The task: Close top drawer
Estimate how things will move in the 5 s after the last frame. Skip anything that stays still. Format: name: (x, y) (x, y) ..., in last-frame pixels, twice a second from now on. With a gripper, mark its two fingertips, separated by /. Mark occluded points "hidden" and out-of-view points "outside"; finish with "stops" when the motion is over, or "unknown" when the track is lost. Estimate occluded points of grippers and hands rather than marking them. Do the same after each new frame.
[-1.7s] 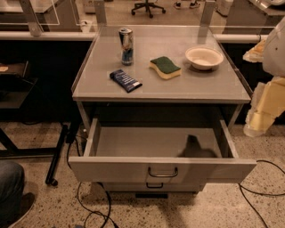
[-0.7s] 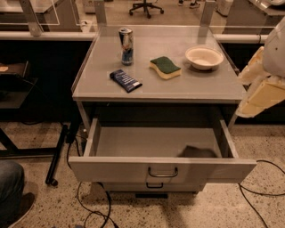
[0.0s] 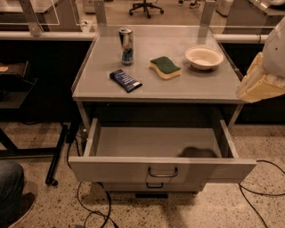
robot gripper with yellow fingers: (238, 92)/(240, 98) (248, 93)/(250, 99) (256, 109)/(258, 115) (249, 126)/(251, 133) (245, 132)/(248, 140) (239, 148)/(239, 157) (234, 157)/(234, 165) (231, 161)/(230, 169) (228, 161)/(227, 170) (226, 161)/(225, 169) (225, 161)/(224, 170)

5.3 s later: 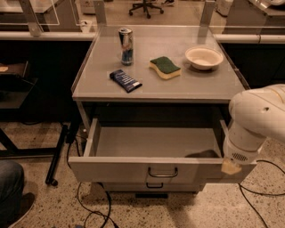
gray drawer with metal handle: (161, 150) (161, 146) (161, 145) (161, 145) (161, 145) (161, 145) (161, 145) (161, 143) (160, 142) (160, 136) (160, 135)
robot gripper with yellow fingers: (225, 161)/(224, 171) (222, 150)/(221, 157) (221, 142)/(220, 149) (227, 145)/(226, 152) (240, 149)/(239, 156) (238, 155)/(238, 163) (232, 166)/(232, 175) (228, 160)/(228, 169) (224, 155)/(223, 163) (217, 147)/(216, 154) (217, 147)/(216, 154)

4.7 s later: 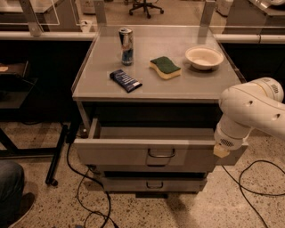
gray drawer with metal handle: (160, 135) (160, 135) (160, 134) (159, 132) (159, 128) (159, 125) stops
robot gripper with yellow fingers: (217, 147)/(216, 154) (217, 147)/(216, 154) (217, 144)/(215, 160) (217, 140)/(213, 167) (217, 134)/(212, 169) (217, 133)/(213, 166) (215, 140)/(214, 155) (211, 142)/(211, 149) (206, 140)/(206, 146) (204, 138)/(204, 144) (204, 138)/(204, 144)

